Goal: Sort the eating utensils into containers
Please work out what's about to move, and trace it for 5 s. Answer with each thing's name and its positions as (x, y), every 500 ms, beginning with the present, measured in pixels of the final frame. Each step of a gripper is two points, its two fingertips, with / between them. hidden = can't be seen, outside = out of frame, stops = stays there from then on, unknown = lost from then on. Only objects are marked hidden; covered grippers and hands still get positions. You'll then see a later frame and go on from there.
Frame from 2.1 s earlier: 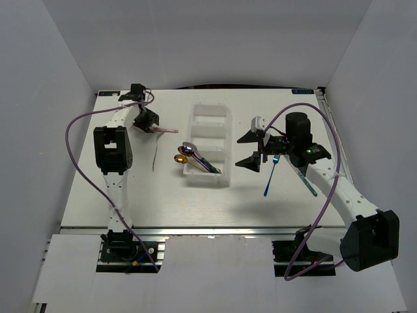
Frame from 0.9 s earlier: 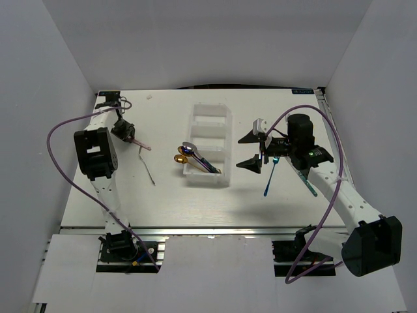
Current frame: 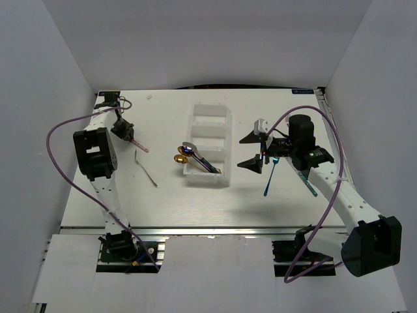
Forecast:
pink-handled spoon: (130, 139) (139, 111) (181, 131) (193, 140) hidden hidden hidden hidden (205, 155) stops
robot's left gripper: (130, 140)/(131, 139) (139, 111)/(140, 110) (179, 131)/(181, 130) (193, 139)/(195, 138) (203, 146)/(204, 145) (205, 150)/(207, 149) (203, 154)/(209, 151) (200, 150)/(213, 147) (171, 137)/(192, 140) (160, 149)/(182, 155) (153, 144)/(176, 149)
robot's right gripper: (237, 164)/(239, 142) (238, 161)/(242, 140) (247, 155)/(252, 135) (249, 154)/(255, 134) (249, 154)/(255, 134) (249, 154)/(254, 134) (248, 155)/(254, 135) (250, 153)/(256, 134) (261, 161)/(275, 148) (266, 170)/(283, 162) (267, 174)/(278, 170)

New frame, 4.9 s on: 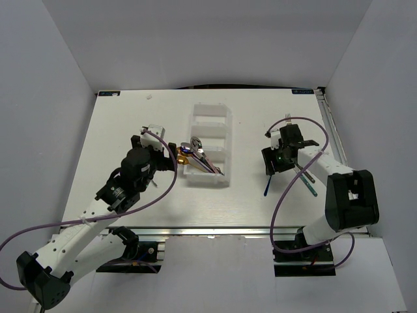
silver fork: (145, 168) (145, 168) (145, 168) (145, 168) (145, 168) (145, 168) (145, 168) (145, 168) (145, 168) (145, 168) (154, 154)
blue fork: (272, 175) (272, 175) (273, 175) (256, 149) (232, 115) (208, 121) (201, 129) stops
robot's left gripper: (153, 145)/(176, 150) (152, 145)/(175, 150) (152, 145)/(174, 150) (150, 145)/(173, 149) (147, 145)/(170, 148) (146, 145)/(168, 148) (152, 150)/(173, 151) (147, 160)/(162, 153) (144, 174)/(154, 166) (139, 172)/(147, 166) (142, 166)/(142, 166)
robot's right gripper: (267, 174)/(279, 170) (268, 170)/(275, 169) (271, 169)/(274, 168) (267, 166)/(267, 166) (227, 111)/(227, 111) (197, 114)/(197, 114) (197, 129)/(201, 123) (210, 130)/(215, 114) (241, 153)/(245, 136) (246, 153)/(249, 135) (246, 154)/(250, 136)

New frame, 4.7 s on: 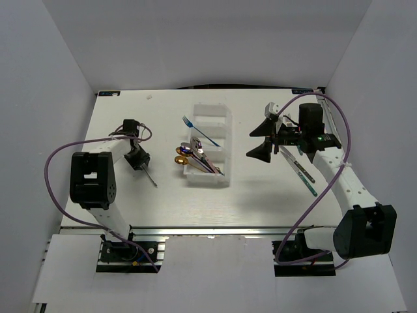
silver fork: (145, 168) (159, 147) (173, 126) (189, 118) (196, 123) (203, 127) (205, 130) (204, 132) stops
robot's left gripper: (141, 168)/(146, 165) (141, 164)/(141, 164) (162, 127)/(162, 127) (199, 108)/(199, 108) (203, 110)/(203, 110) (206, 116)/(206, 116) (203, 126)/(209, 124) (202, 114)/(216, 110) (177, 119)/(198, 125) (162, 135)/(183, 142) (161, 133)/(182, 141)
robot's right gripper: (246, 153)/(249, 135) (246, 154)/(250, 136) (248, 153)/(252, 135) (249, 153)/(253, 136) (249, 153)/(254, 136) (250, 152)/(255, 135) (251, 151)/(256, 135) (258, 146)/(266, 132) (281, 138)/(297, 131) (284, 128)/(300, 121) (290, 139)/(300, 134)

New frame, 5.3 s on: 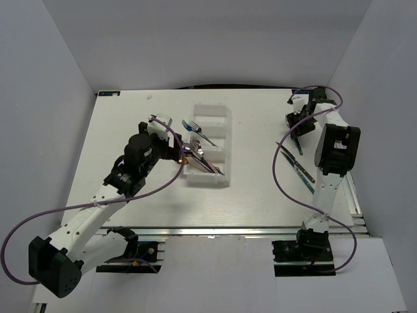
green-handled fork: (295, 134) (295, 133) (246, 119) (201, 107) (203, 121) (204, 130) stops
robot's right gripper: (291, 138)/(299, 135) (295, 135)/(295, 135) (242, 115)/(243, 113) (202, 110)/(202, 109) (204, 128)/(205, 127) (206, 134)/(212, 123) (246, 139)/(256, 125) (289, 162)/(296, 156) (296, 166)/(302, 162) (297, 164)/(302, 161) (302, 162)/(306, 159)

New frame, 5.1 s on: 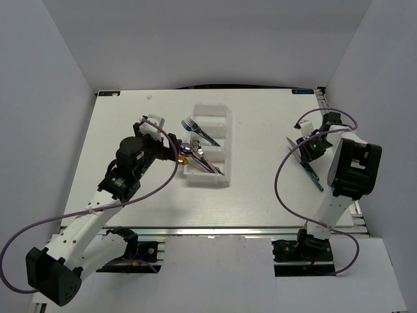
dark-handled knife: (303, 159) (305, 158) (306, 157) (309, 157) (313, 156) (313, 155) (313, 155) (306, 150) (265, 133) (244, 132) (241, 133)
robot's left gripper: (159, 132)/(181, 139) (160, 132)/(181, 140) (160, 132)/(181, 140) (160, 132)/(181, 140) (160, 132)/(181, 140) (160, 132)/(181, 140) (161, 132)/(182, 140) (188, 130)/(203, 138) (213, 127)/(221, 124) (226, 124)/(233, 120) (229, 120)/(232, 118)
robot's right gripper: (302, 162)/(307, 159) (304, 161)/(309, 159) (306, 161)/(312, 158) (308, 159)/(316, 157) (313, 159)/(318, 157) (313, 160)/(320, 158) (317, 160)/(317, 160) (308, 155)/(309, 154) (267, 134)/(268, 133) (245, 138)/(246, 137) (243, 136)/(244, 135)

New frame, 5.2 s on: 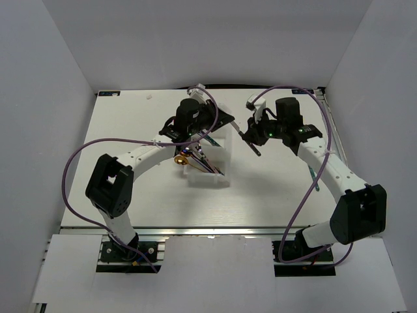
dark-handled knife: (240, 132) (232, 128) (211, 107) (203, 94) (204, 100) (204, 107) (202, 114) stops
green-handled knife: (310, 164) (310, 164) (310, 164) (310, 164) (310, 164) (310, 164) (310, 164) (310, 164) (310, 164) (307, 166) (285, 142)
robot's left gripper: (232, 118)/(233, 117) (232, 118)/(232, 118) (205, 97)/(205, 97) (200, 83)/(200, 83) (200, 90)/(203, 89) (193, 96)/(208, 93) (152, 85)/(168, 79) (157, 125)/(173, 125) (157, 124)/(173, 126) (161, 124)/(176, 127) (195, 136)/(204, 137)
robot's right gripper: (243, 137)/(244, 136) (237, 143)/(248, 130) (255, 142)/(267, 127) (261, 145)/(272, 130) (264, 144)/(275, 129) (274, 142)/(288, 130) (286, 145)/(303, 138) (305, 162)/(321, 156) (307, 177)/(318, 173) (312, 174)/(312, 174) (292, 154)/(293, 153)

